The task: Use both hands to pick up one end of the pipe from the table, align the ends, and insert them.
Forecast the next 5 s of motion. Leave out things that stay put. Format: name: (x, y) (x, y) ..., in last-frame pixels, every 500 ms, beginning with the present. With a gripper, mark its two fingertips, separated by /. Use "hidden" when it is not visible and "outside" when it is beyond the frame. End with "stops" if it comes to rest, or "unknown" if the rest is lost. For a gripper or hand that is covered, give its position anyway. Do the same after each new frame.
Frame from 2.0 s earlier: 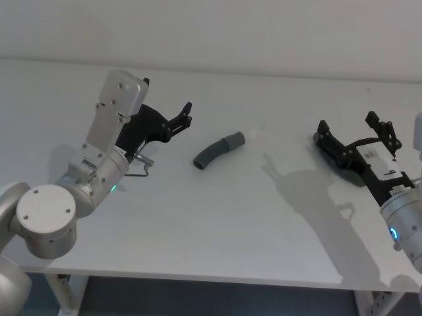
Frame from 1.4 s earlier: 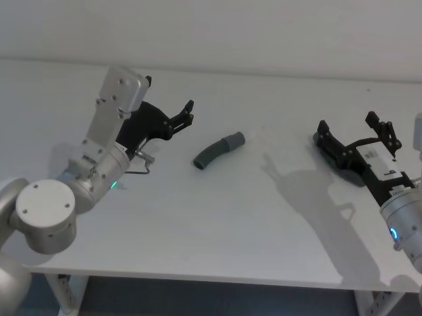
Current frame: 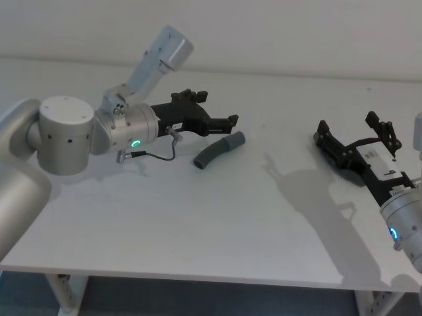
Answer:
robot's left gripper: (207, 96)/(236, 120) (213, 103)/(240, 129) (217, 110)/(242, 137) (218, 116)/(241, 143) (218, 121)/(242, 147) (220, 123)/(244, 149) (223, 128)/(245, 152) (228, 135)/(240, 148) stops
robot's right gripper: (322, 123)/(368, 113) (322, 123)/(368, 113) (322, 123)/(368, 113) (322, 123)/(368, 113) (322, 123)/(368, 113) (322, 123)/(368, 113) (322, 123)/(368, 113) (322, 123)/(368, 113) (321, 123)/(367, 113) (317, 133)/(360, 117) (323, 147)/(361, 130)

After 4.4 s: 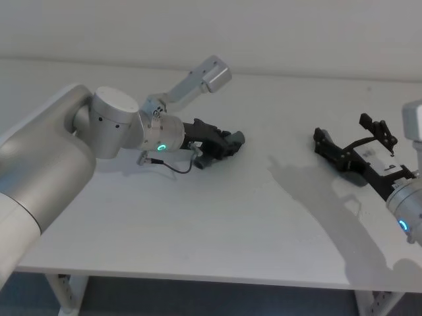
gray hose with translucent connector: (224, 146) (224, 146) (224, 146) (224, 146) (224, 146) (224, 146) (224, 146) (224, 146) (224, 146) (224, 140) (227, 133)
gray hose with wide cuff: (338, 161) (338, 161) (338, 161) (338, 161) (338, 161) (338, 161) (338, 161) (338, 161) (339, 161) (337, 148) (335, 148)
robot's left gripper: (230, 137)/(238, 146) (230, 138)/(238, 146) (230, 138)/(238, 146) (230, 138)/(238, 146) (230, 138)/(238, 146) (230, 138)/(238, 146) (230, 138)/(238, 146) (230, 138)/(238, 146) (230, 138)/(238, 146) (231, 130)/(238, 139) (233, 113)/(240, 125)
robot's right gripper: (317, 131)/(361, 116) (320, 145)/(359, 127) (327, 149)/(363, 132) (325, 154)/(360, 137) (321, 161)/(355, 145) (317, 164)/(352, 148) (319, 163)/(348, 150) (327, 160)/(340, 154) (330, 159)/(339, 155) (328, 145)/(338, 140) (325, 133)/(334, 127)

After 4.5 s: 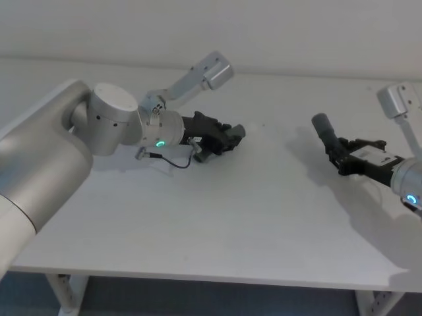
gray hose with translucent connector: (224, 140) (227, 133) (230, 127) (235, 126) (244, 133) (253, 141) (260, 148) (265, 151) (270, 154) (275, 157) (280, 159)
gray hose with wide cuff: (337, 148) (335, 148) (333, 149) (336, 157) (345, 174) (351, 181) (352, 182) (356, 184) (359, 187) (363, 188) (366, 188)
robot's left gripper: (231, 130)/(238, 139) (233, 113)/(240, 125) (240, 110)/(244, 123) (250, 118)/(252, 132) (260, 126)/(261, 141) (270, 135)/(270, 149) (278, 143)/(276, 158) (278, 152)/(276, 167) (281, 156)/(278, 171) (293, 150)/(290, 165) (304, 149)/(300, 164)
robot's right gripper: (328, 145)/(338, 140) (325, 133)/(334, 127) (324, 142)/(331, 133) (331, 164)/(335, 153) (345, 184)/(346, 172) (352, 189)/(351, 177) (353, 189)/(352, 177) (356, 189)/(355, 177) (359, 191)/(358, 179) (365, 198)/(363, 186) (365, 197)/(363, 185)

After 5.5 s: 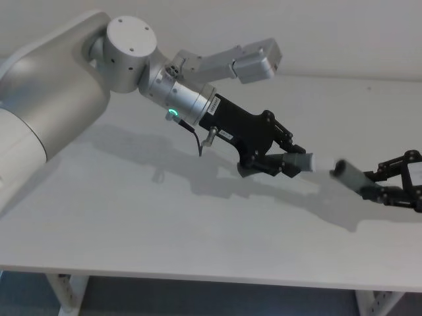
gray hose with translucent connector: (286, 162) (268, 163) (251, 151) (251, 146) (254, 145) (256, 144) (259, 144) (262, 143) stops
gray hose with wide cuff: (370, 188) (366, 183) (365, 186) (359, 181) (351, 174) (348, 171) (344, 167) (342, 165) (340, 164) stops
robot's left gripper: (303, 157)/(299, 172) (285, 159)/(281, 173) (267, 148)/(264, 162) (266, 142)/(263, 156) (269, 141)/(266, 154) (272, 140)/(269, 154) (274, 140)/(271, 154) (277, 140)/(274, 154) stops
robot's right gripper: (361, 191)/(360, 179) (358, 187)/(358, 175) (358, 189)/(357, 178) (353, 189)/(353, 176) (343, 177)/(344, 165) (340, 176)/(342, 164) (338, 174)/(340, 161) (337, 173)/(338, 161) (335, 169)/(337, 157) (334, 167)/(336, 155) (333, 171)/(335, 158)

